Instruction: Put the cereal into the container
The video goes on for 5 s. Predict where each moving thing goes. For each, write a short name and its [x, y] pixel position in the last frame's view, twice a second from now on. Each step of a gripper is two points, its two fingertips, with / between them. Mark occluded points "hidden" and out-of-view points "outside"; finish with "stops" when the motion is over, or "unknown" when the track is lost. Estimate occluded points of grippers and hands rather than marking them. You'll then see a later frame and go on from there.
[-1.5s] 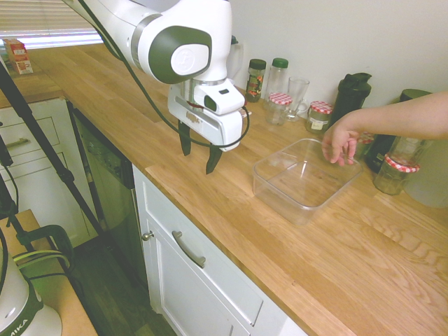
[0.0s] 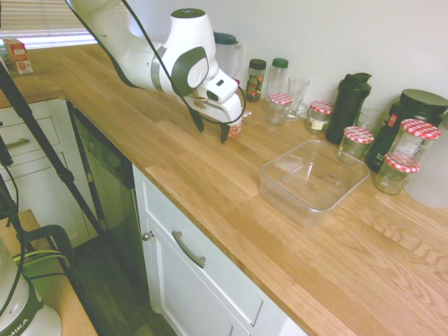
red and white cereal cup: [231, 122] [231, 122] [231, 122] [231, 121] [234, 114] [254, 102] [299, 120] [315, 152] [308, 176] [305, 187] [305, 187]
robot gripper: [201, 132]/[223, 143] [213, 124]/[234, 134] [216, 123]/[237, 132] [220, 121]/[238, 129] [223, 114]/[240, 122] [242, 101]/[262, 110] [286, 118]/[309, 131] [301, 147]/[325, 163] [295, 170]/[318, 188] [293, 179]/[314, 199] [292, 180]/[314, 200]

